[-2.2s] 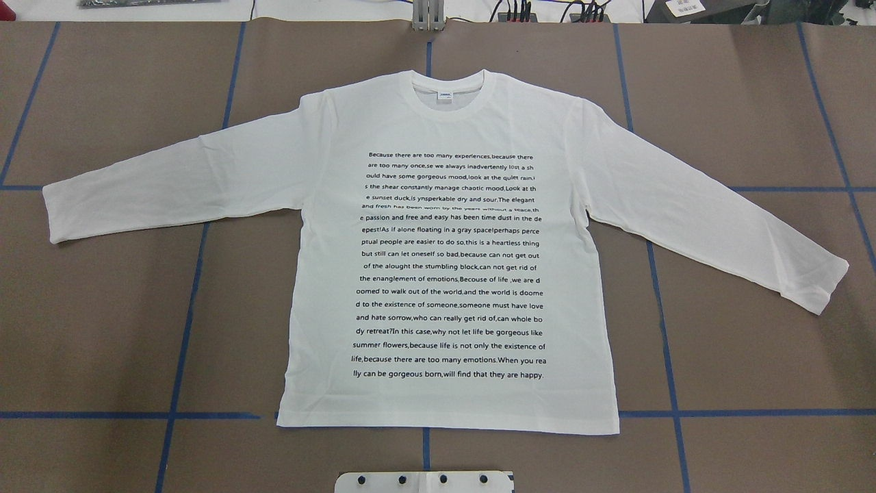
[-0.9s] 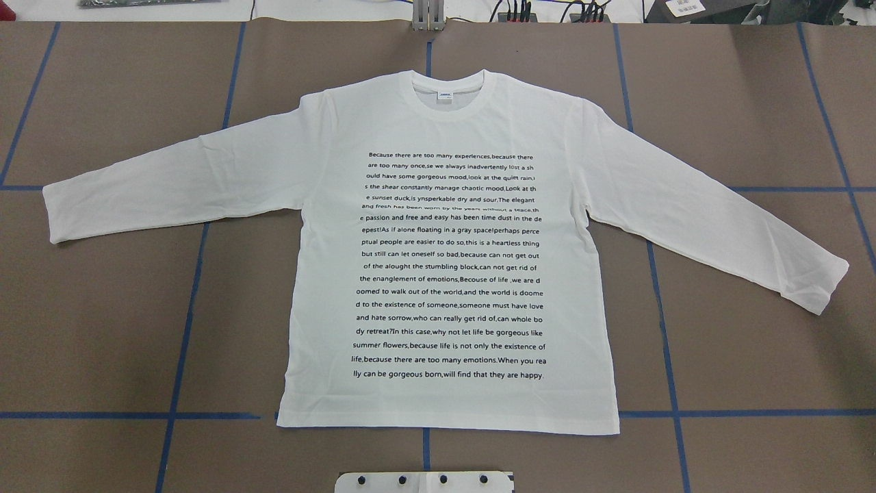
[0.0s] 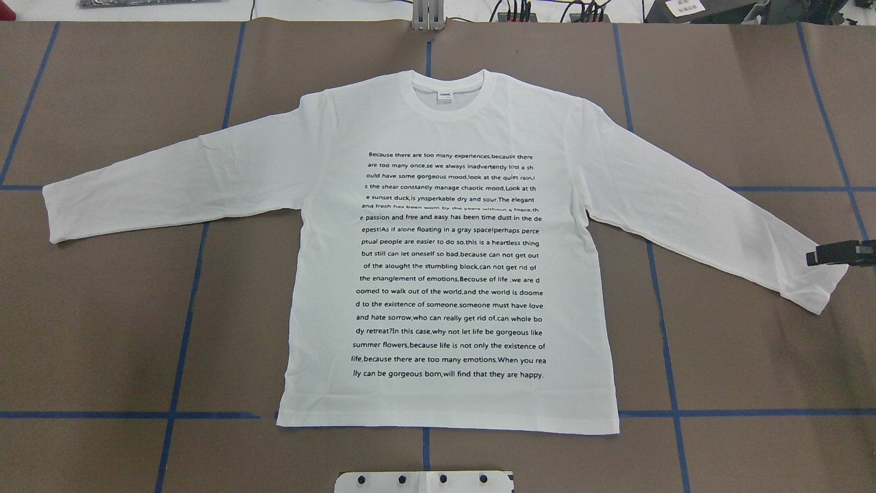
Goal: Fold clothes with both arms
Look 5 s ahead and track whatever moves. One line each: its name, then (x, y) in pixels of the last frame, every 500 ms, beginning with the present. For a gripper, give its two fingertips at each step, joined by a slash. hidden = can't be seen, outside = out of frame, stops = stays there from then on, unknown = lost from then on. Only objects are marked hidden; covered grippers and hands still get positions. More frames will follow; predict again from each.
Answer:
white long-sleeve printed shirt: (446, 244) (446, 244) (446, 244) (446, 244) (446, 244) (443, 243) (435, 241) (427, 240) (415, 242) (409, 245) (407, 246)
robot's right gripper: (809, 258)/(857, 258) (816, 284)/(861, 285) (805, 291)/(847, 292) (806, 297)/(843, 298) (807, 297)/(828, 298) (787, 277)/(789, 277) (756, 206)/(757, 206) (688, 112)/(690, 112) (579, 89)/(581, 90) (480, 117)/(482, 117) (421, 146)/(423, 146)

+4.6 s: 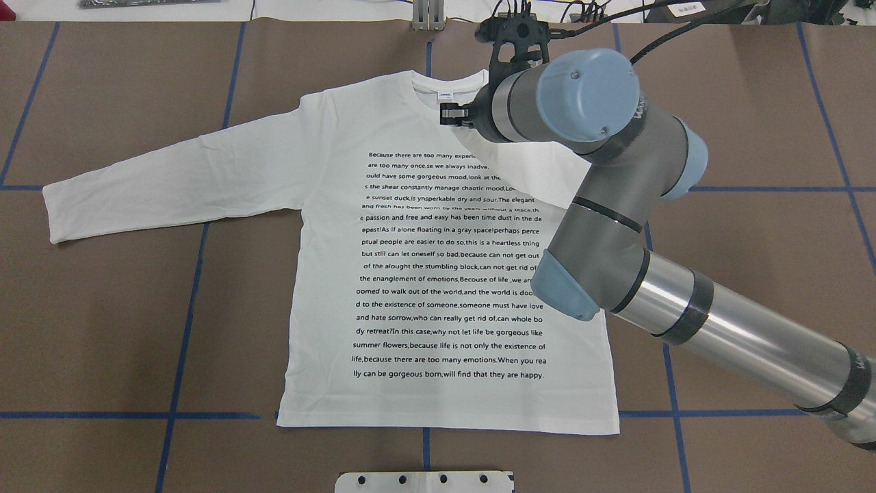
robot's right gripper: (462, 120)/(464, 120) (412, 156)/(413, 156) (378, 191)/(389, 190) (368, 184)/(416, 178) (387, 179)/(435, 175) (400, 186)/(445, 183) (401, 188)/(437, 185) (403, 186)/(407, 185) (377, 177)/(389, 177) (348, 170)/(392, 170) (348, 162)/(396, 163)

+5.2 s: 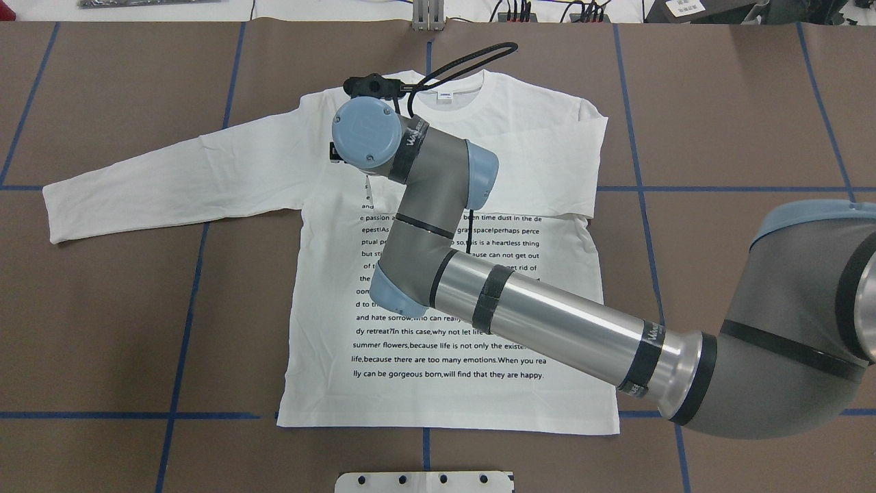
white long-sleeve printed shirt: (407, 246) (407, 246) (407, 246) (407, 246) (407, 246) (407, 246) (407, 246) (411, 246) (418, 246) (430, 248) (442, 253)
robot's left gripper: outside outside outside outside/(34, 210) (28, 232)/(66, 233) (47, 236)/(72, 237) (52, 236)/(71, 237) (67, 228)/(68, 228) (113, 184)/(113, 184) (203, 124)/(203, 124) (305, 98)/(306, 97)
robot's right gripper: (355, 158)/(404, 159) (416, 133)/(468, 129) (572, 109)/(627, 100) (621, 113)/(676, 103) stops

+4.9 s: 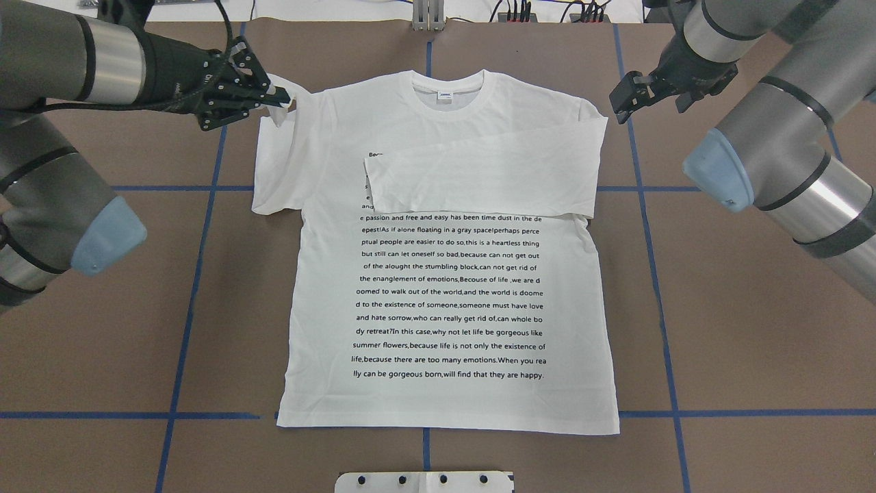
robot's left gripper: (285, 100)/(286, 99) (349, 105)/(349, 104) (396, 127)/(397, 126) (444, 170)/(445, 169) (474, 207)/(475, 206) (498, 224)/(508, 218) (450, 245)/(495, 231) (333, 201)/(382, 200) (271, 178)/(317, 184) stops
robot's right gripper: (620, 119)/(675, 108) (620, 119)/(675, 108) (620, 119)/(675, 109) (621, 122)/(676, 111) (619, 124)/(674, 114) (616, 129)/(670, 118) (584, 146)/(639, 136) (495, 150)/(547, 146) (431, 162)/(479, 161) (441, 192)/(488, 185) (455, 202)/(500, 190)

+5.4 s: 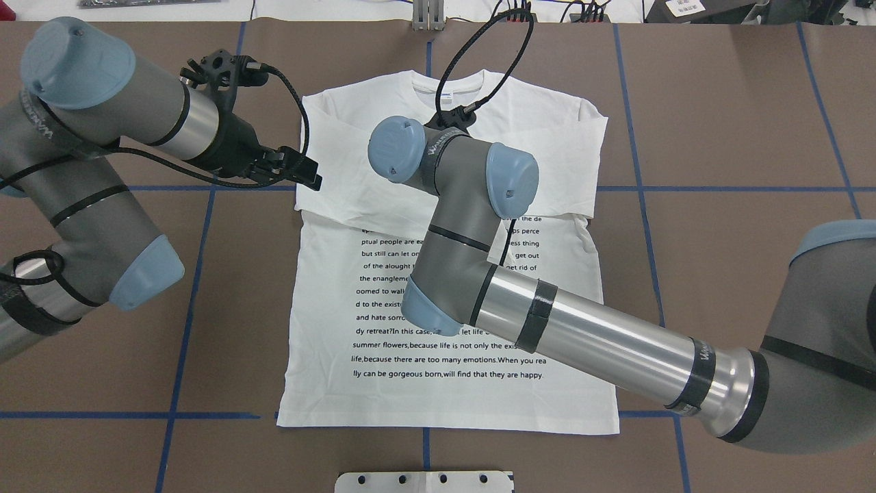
robot's left gripper: (271, 179)/(318, 185) (272, 179)/(320, 184) (272, 180)/(319, 185) (271, 181)/(318, 185) (271, 181)/(318, 186) (271, 181)/(318, 186) (273, 180)/(320, 185) (273, 187)/(321, 191) (268, 267)/(318, 268) (266, 373)/(318, 372) (265, 411)/(312, 408)
robot's right gripper: (484, 203)/(527, 185) (535, 186)/(577, 160) (491, 184)/(536, 166) (466, 210)/(512, 198) (482, 213)/(526, 198) (527, 204)/(568, 178) (548, 183)/(590, 154) (554, 209)/(603, 192) (582, 267)/(635, 262) (583, 342)/(639, 340) (580, 357)/(636, 354)

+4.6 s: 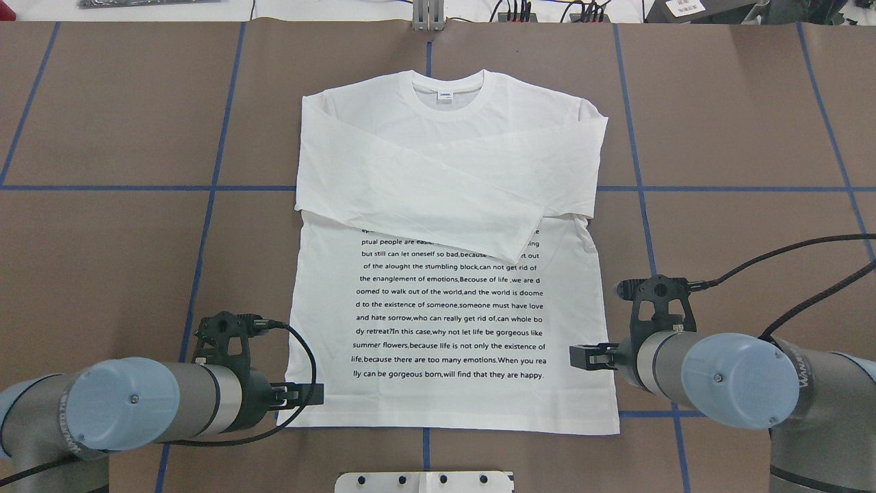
robot's left gripper: (265, 390)/(318, 389) (267, 413)/(308, 411) (273, 419)/(304, 418) (290, 416)/(290, 416) (299, 402)/(300, 402) (309, 388)/(309, 388) stops
robot's right gripper: (582, 349)/(638, 347) (579, 358)/(635, 355) (579, 358)/(635, 355) (579, 358)/(635, 355) (580, 362)/(635, 360) (592, 384)/(643, 384) (598, 403)/(638, 403) (593, 417)/(618, 417) (590, 421)/(614, 420) (596, 420)/(621, 419) (603, 418)/(608, 418)

